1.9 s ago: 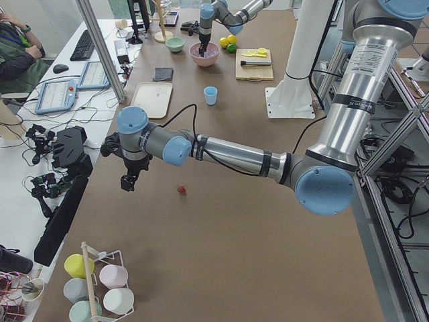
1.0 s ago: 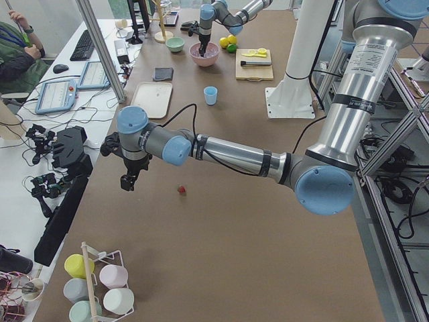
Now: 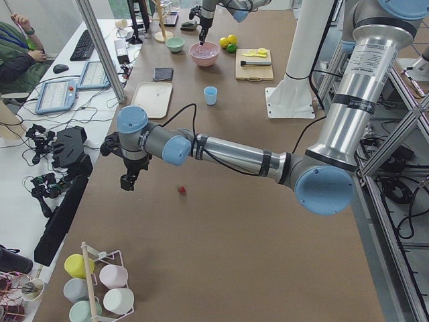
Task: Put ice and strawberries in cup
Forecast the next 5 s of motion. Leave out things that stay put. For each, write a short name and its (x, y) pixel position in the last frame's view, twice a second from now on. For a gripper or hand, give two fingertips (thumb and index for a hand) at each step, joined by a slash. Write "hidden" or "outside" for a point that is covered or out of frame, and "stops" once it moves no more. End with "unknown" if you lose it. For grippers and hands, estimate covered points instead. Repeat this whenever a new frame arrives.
clear ice cube: (201, 44) (199, 44) (202, 53) (206, 67) (208, 74) (210, 79) (211, 84) hidden hidden hidden hidden
left gripper: (123, 188)/(131, 191) (123, 189)/(132, 192) (124, 193)/(133, 195) (125, 196)/(134, 199) (125, 198)/(134, 201) (125, 200)/(133, 202) (124, 201)/(133, 204) (123, 197)/(132, 200) (122, 192)/(130, 195) (121, 187)/(129, 189) (132, 186)/(139, 189)
right gripper: (200, 44)/(202, 44) (198, 43)/(201, 44) (201, 52)/(203, 53) (204, 66)/(207, 67) (206, 74)/(210, 75) (208, 79)/(212, 79) (210, 83)/(213, 84) (208, 82)/(212, 82) (205, 77)/(208, 78) (202, 73)/(205, 75) (196, 62)/(198, 63)

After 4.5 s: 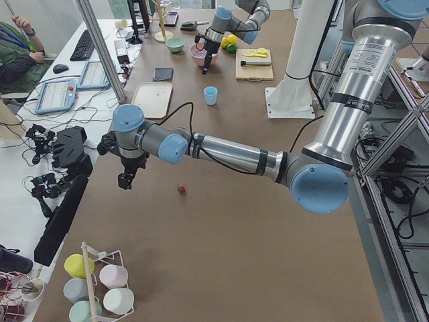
red strawberry: (182, 190) (182, 190) (182, 190) (182, 190) (182, 190) (182, 190) (182, 190) (180, 184) (178, 176) (176, 168) (176, 148)
green-handled reacher tool: (13, 11) (13, 11) (13, 11) (13, 11) (13, 11) (13, 11) (18, 6) (25, 4) (31, 3) (37, 2) (35, 4)
left gripper: (121, 187)/(129, 189) (133, 186)/(139, 189) (145, 186)/(150, 188) (157, 186)/(161, 188) (168, 188)/(171, 190) (174, 191)/(175, 194) (177, 193)/(177, 196) (176, 187)/(176, 190) (174, 178)/(176, 181) (172, 170)/(175, 172) (173, 150)/(177, 151)
right gripper: (202, 73)/(205, 74) (196, 62)/(198, 63) (189, 50)/(191, 51) (184, 42)/(187, 42) (184, 42)/(187, 42) (184, 42)/(187, 42) (184, 42)/(187, 42) (184, 41)/(187, 42) (184, 41)/(187, 42) stops
hand on the left: (17, 20)/(13, 16) (17, 20)/(13, 16) (17, 20)/(13, 16) (17, 20)/(13, 16) (17, 20)/(13, 16) (18, 21)/(14, 17) (25, 24)/(22, 20) (27, 26)/(24, 24) (27, 28)/(23, 26) (27, 29)/(23, 29) (21, 19)/(22, 16)
hand on the right: (36, 52)/(30, 53) (36, 52)/(30, 53) (36, 52)/(30, 53) (36, 52)/(30, 53) (36, 52)/(30, 53) (37, 52)/(31, 53) (40, 52)/(33, 55) (39, 42)/(34, 43) (37, 26)/(36, 25) (36, 9)/(38, 7) (38, 3)/(42, 0)

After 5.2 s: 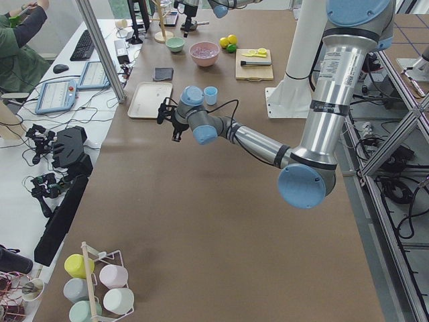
green-handled reacher tool: (34, 5) (35, 4) (36, 3) (38, 3) (42, 3) (45, 3) (40, 3) (33, 5) (43, 18) (53, 31) (56, 34)
left gripper: (174, 140)/(178, 142) (187, 123)/(191, 124) (200, 105)/(203, 106) (209, 92)/(212, 93) (209, 91)/(212, 92) (209, 90)/(212, 90) (206, 89)/(209, 90) (200, 93)/(203, 93) (186, 110)/(189, 110) (172, 127)/(174, 127) (163, 154)/(166, 154)
right gripper: (184, 36)/(186, 37) (185, 32)/(188, 32) (187, 27)/(189, 28) (188, 23)/(190, 24) (188, 23)/(191, 24) (188, 23)/(191, 24) (188, 22)/(191, 23) (188, 19)/(191, 20) outside outside outside
hand on the left: (18, 13)/(21, 9) (21, 14)/(25, 14) (24, 15)/(28, 18) (26, 16)/(32, 21) (29, 16)/(36, 22) (32, 16)/(40, 23) (31, 15)/(39, 22) (27, 14)/(34, 20) (29, 16)/(35, 22) (31, 18)/(36, 25) (32, 20)/(35, 26)
hand on the right: (39, 2)/(44, 0) (40, 6)/(45, 3) (41, 10)/(46, 7) (42, 13)/(46, 9) outside outside outside outside outside outside (43, 26)/(48, 29)

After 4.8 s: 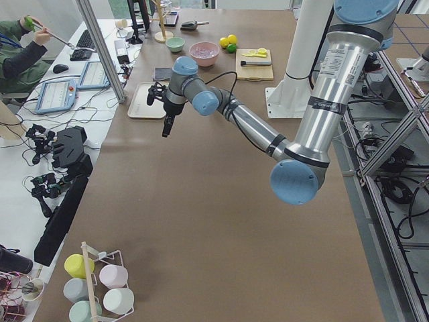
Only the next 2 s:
green-handled reacher tool: (59, 39) (52, 27) (46, 18) (42, 14) (40, 12)
left gripper: (164, 136)/(166, 137) (163, 176)/(167, 177) (163, 206)/(167, 207) (164, 218)/(168, 220) (164, 225)/(169, 227)
hand on the right: (44, 30)/(49, 33) (42, 22)/(47, 24) (39, 16)/(45, 18) (36, 13)/(42, 14) (35, 12)/(41, 12)

